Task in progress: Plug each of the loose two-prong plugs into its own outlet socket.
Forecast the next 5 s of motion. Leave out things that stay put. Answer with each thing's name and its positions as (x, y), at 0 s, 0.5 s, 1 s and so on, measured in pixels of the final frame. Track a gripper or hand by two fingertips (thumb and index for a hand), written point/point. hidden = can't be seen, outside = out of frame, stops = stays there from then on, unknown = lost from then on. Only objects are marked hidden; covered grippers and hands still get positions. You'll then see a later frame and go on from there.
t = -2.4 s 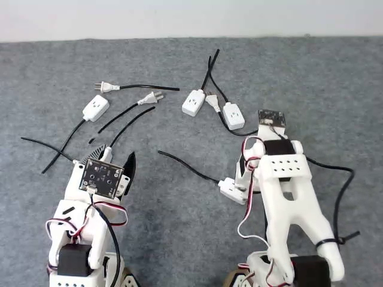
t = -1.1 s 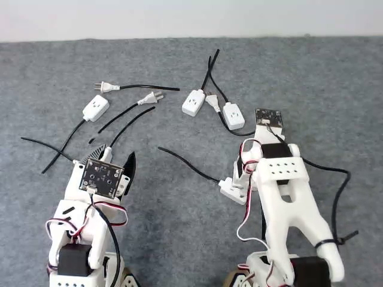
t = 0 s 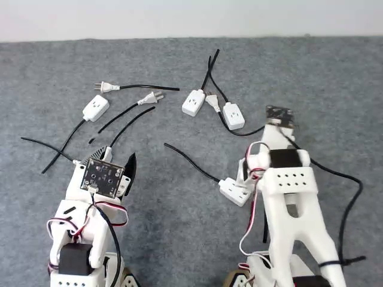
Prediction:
white outlet socket with black cord: (233, 191) (233, 191) (233, 191) (234, 191) (234, 191) (233, 191) (230, 196) (227, 195) (226, 195) (226, 198) (227, 201)
white two-prong plug with black cord: (259, 194) (257, 195) (255, 197) (256, 196) (258, 198) (257, 197) (251, 203) (246, 203) hidden hidden hidden
right gripper: (253, 190)/(264, 190) (251, 191)/(263, 191) (249, 192)/(261, 193) (250, 192)/(262, 193) (252, 193)/(264, 195) (251, 193)/(263, 195) (245, 199)/(257, 200) (240, 199)/(252, 199) (236, 200)/(250, 198) (244, 184)/(262, 181) (254, 165)/(276, 161)

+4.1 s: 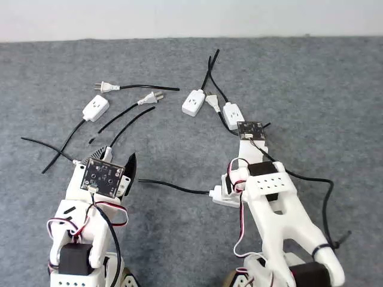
left gripper: (106, 146)/(135, 152) (108, 147)/(137, 154) (110, 148)/(139, 155) (112, 148)/(140, 155) (113, 148)/(141, 155) (113, 148)/(141, 155) (115, 148)/(142, 157) (123, 151)/(149, 161) (121, 152)/(148, 162) (114, 158)/(142, 167) (109, 161)/(138, 171)
right gripper: (236, 200)/(250, 198) (246, 181)/(265, 177) (256, 161)/(279, 157) (255, 141)/(279, 134) (246, 121)/(270, 110) (232, 119)/(253, 106) (226, 122)/(248, 107) (225, 126)/(247, 111) (229, 130)/(251, 115) (240, 138)/(268, 124) (250, 156)/(284, 142)

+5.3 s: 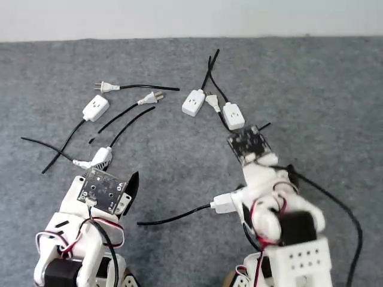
white outlet socket with black cord: (233, 115) (233, 115) (233, 115) (233, 115) (233, 115) (233, 115) (233, 115) (233, 115) (231, 120) (217, 143) (196, 178)
white two-prong plug with black cord: (214, 103) (214, 103) (214, 103) (214, 103) (214, 103) (214, 103) (214, 103) (214, 103) (208, 128) (201, 151) (194, 174)
left gripper: (109, 161)/(138, 171) (104, 163)/(131, 170) (102, 164)/(127, 170) (103, 166)/(127, 172) (105, 169)/(127, 175) (110, 172)/(128, 178) (113, 175)/(130, 181) (121, 185)/(133, 190) stops
right gripper: (254, 179)/(291, 165) (252, 179)/(293, 167) (247, 183)/(290, 171) (244, 187)/(287, 176) (245, 191)/(287, 180) (247, 193)/(286, 182) (250, 198)/(287, 189) stops
hand on the right: outside outside outside outside outside outside outside (233, 145)/(229, 116) (239, 141)/(236, 118) (230, 151)/(225, 131) (213, 170)/(201, 150)

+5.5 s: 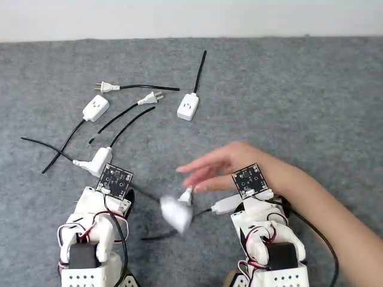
white outlet socket with black cord: (228, 204) (228, 204) (228, 204) (228, 204) (227, 203) (226, 203) (222, 203) (219, 202) stops
white outlet socket with black cord: (175, 212) (163, 232) (161, 231) (164, 208) (166, 191) stops
left gripper: (121, 185)/(133, 190) (124, 185)/(135, 190) (124, 185)/(136, 190) (124, 185)/(136, 190) (124, 185)/(136, 190) (118, 183)/(133, 187) (102, 178)/(125, 182) (87, 173)/(117, 177) (80, 171)/(114, 175) stops
right gripper: (250, 199)/(287, 190) (250, 199)/(287, 190) (249, 200)/(284, 191) (249, 200)/(285, 191) (250, 200)/(285, 191) (250, 197)/(288, 187) (250, 188)/(295, 176) (250, 179)/(301, 166) (238, 180)/(288, 163) (217, 189)/(262, 167) (196, 198)/(236, 170)
hand on the right: (196, 189)/(178, 170) (199, 180)/(187, 179) (198, 223)/(175, 233) (228, 185)/(216, 181) (251, 148)/(250, 133) outside outside outside outside outside outside

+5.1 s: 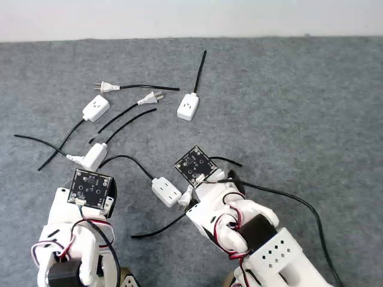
white outlet socket with black cord: (95, 109) (95, 109) (95, 109) (95, 109) (95, 109) (95, 109) (95, 109) (95, 109) (95, 109) (95, 119) (97, 138)
white two-prong plug with black cord: (109, 87) (109, 87) (109, 87) (109, 87) (109, 87) (109, 87) (111, 89) (111, 89) (109, 91) (99, 108) (92, 130)
white two-prong plug with black cord: (149, 99) (149, 99) (149, 99) (149, 99) (149, 99) (149, 99) (149, 99) (149, 99) (149, 99) (151, 102) (154, 108)
left gripper: (81, 172)/(114, 176) (75, 141)/(108, 144) (68, 110)/(102, 111) (65, 75)/(98, 73) (70, 87)/(99, 83) (74, 93)/(102, 89) (78, 94)/(106, 92) (84, 81)/(110, 81) (96, 90)/(116, 93) (87, 106)/(102, 109) (77, 124)/(95, 127)
right gripper: (191, 200)/(230, 170) (198, 195)/(239, 168) (204, 189)/(248, 165) (207, 187)/(251, 164) (206, 188)/(250, 165) (205, 187)/(249, 165) (205, 187)/(249, 165) (205, 188)/(249, 165) (206, 190)/(249, 167) stops
hand on the left: outside outside outside outside (39, 285)/(48, 272) (45, 286)/(55, 279) outside (65, 285)/(80, 273) (72, 286)/(84, 282) outside outside

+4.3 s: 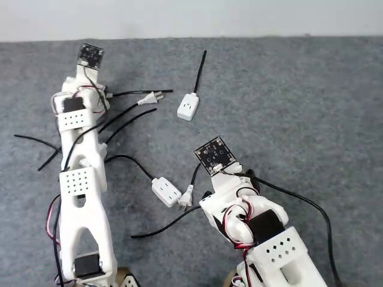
white outlet socket with black cord: (95, 109) (97, 133) (97, 138) stops
white two-prong plug with black cord: (102, 96) (94, 125) (92, 130) stops
white two-prong plug with black cord: (149, 99) (153, 106) stops
left gripper: (91, 96)/(105, 99) (81, 121)/(97, 123) (72, 120)/(93, 123) (63, 85)/(95, 85) (57, 65)/(92, 68) (55, 76)/(91, 80) (72, 131)/(105, 136) (91, 140)/(121, 148) (101, 146)/(127, 153) (105, 149)/(129, 157) (109, 153)/(130, 163)
right gripper: (207, 191)/(250, 169) (207, 191)/(250, 169) (207, 191)/(250, 169) (207, 191)/(250, 169) (207, 191)/(250, 169) (207, 191)/(250, 169) (205, 199)/(245, 171) (202, 203)/(237, 168) (190, 209)/(209, 170) (185, 211)/(194, 176) (180, 207)/(183, 175)

